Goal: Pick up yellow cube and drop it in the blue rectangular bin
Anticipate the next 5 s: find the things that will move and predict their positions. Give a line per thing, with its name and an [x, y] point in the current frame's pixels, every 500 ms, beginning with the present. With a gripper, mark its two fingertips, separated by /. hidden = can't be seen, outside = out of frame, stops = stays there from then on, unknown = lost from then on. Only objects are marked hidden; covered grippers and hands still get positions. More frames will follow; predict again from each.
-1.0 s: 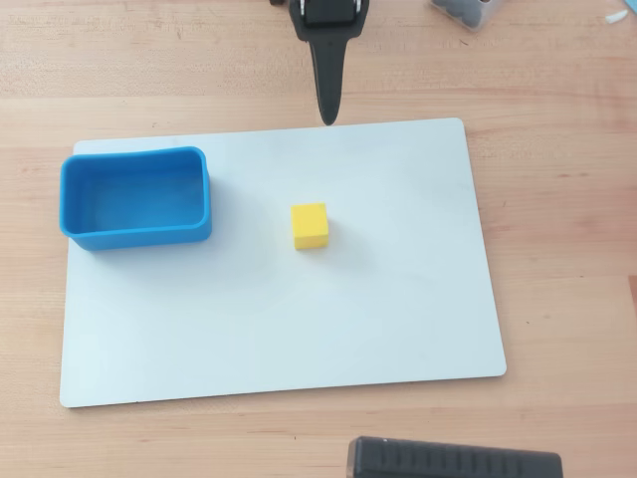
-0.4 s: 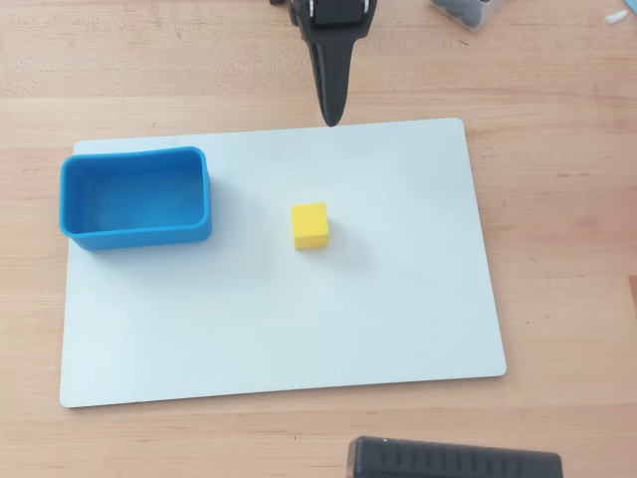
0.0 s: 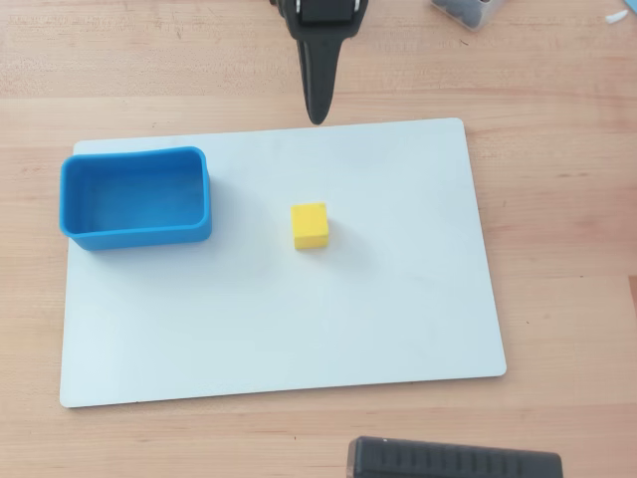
yellow cube: [310, 226] [310, 226] [310, 226] [310, 226] [310, 226] [310, 226] [310, 226] [314, 224] [305, 209] [228, 192] [131, 155]
gripper: [319, 125]/[319, 125] [295, 143]/[295, 144] [287, 178]/[287, 178] [308, 190]/[308, 190] [308, 195]/[312, 220] [308, 199]/[313, 230] [308, 211]/[313, 242] [308, 216]/[313, 241] [303, 202]/[306, 222] [231, 183]/[228, 203] [133, 152]/[123, 170]

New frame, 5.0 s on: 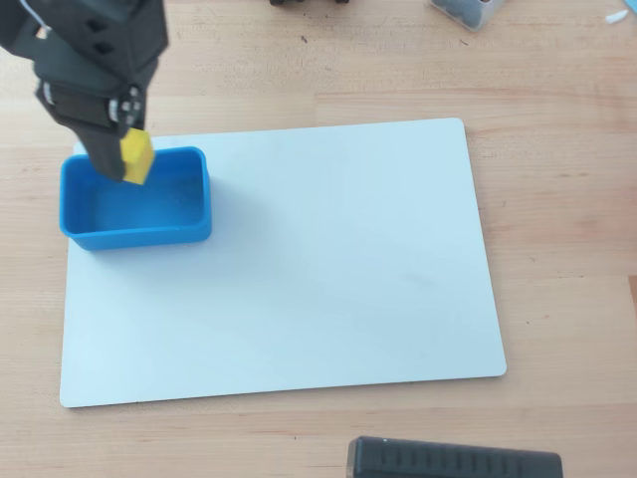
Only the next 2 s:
yellow cube: [131, 155] [131, 192] [131, 206] stops
gripper: [133, 152]/[123, 170] [115, 158]/[101, 179] [183, 171]/[175, 194] [296, 121]/[296, 125] [290, 128]/[290, 129]

